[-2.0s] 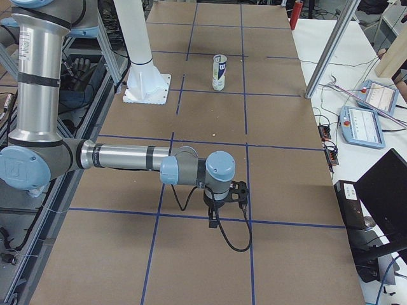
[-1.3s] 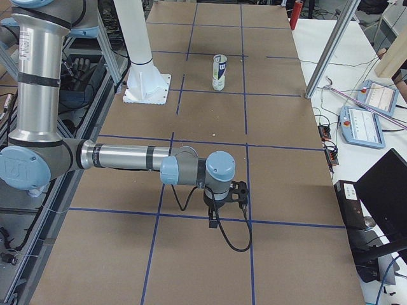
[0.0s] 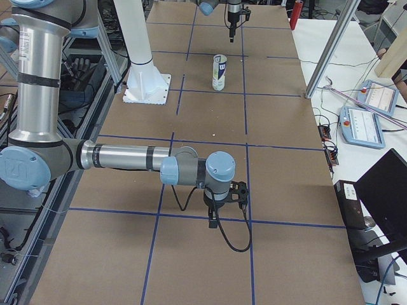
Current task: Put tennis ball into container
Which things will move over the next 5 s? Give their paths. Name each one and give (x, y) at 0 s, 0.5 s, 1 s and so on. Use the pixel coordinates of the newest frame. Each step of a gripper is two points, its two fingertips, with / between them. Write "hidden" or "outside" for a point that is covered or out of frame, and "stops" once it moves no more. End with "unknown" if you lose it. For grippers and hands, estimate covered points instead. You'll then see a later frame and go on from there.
yellow tennis ball: hidden hidden hidden hidden hidden (225, 53) (228, 39) (231, 25) (228, 33) (225, 43) (224, 47)
robot's left gripper: (233, 38)/(231, 45) (226, 50)/(225, 56) (223, 55)/(223, 62) (222, 59)/(221, 66) (220, 63)/(219, 69) (222, 61)/(221, 65) (228, 47)/(227, 51) (228, 30)/(228, 33) (221, 36)/(222, 40) (218, 48)/(219, 52) (219, 51)/(220, 55)

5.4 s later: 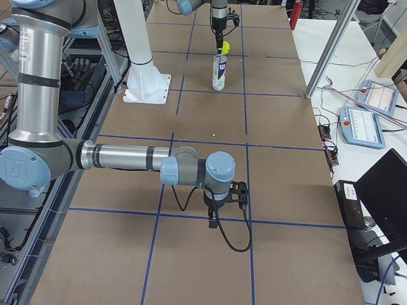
yellow tennis ball: (223, 48) (222, 54) (220, 60) stops
robot's left gripper: (218, 52)/(219, 56) (218, 50)/(220, 56) (218, 48)/(219, 55) (226, 37)/(224, 44) (243, 15)/(240, 21) outside outside outside/(226, 3) stops

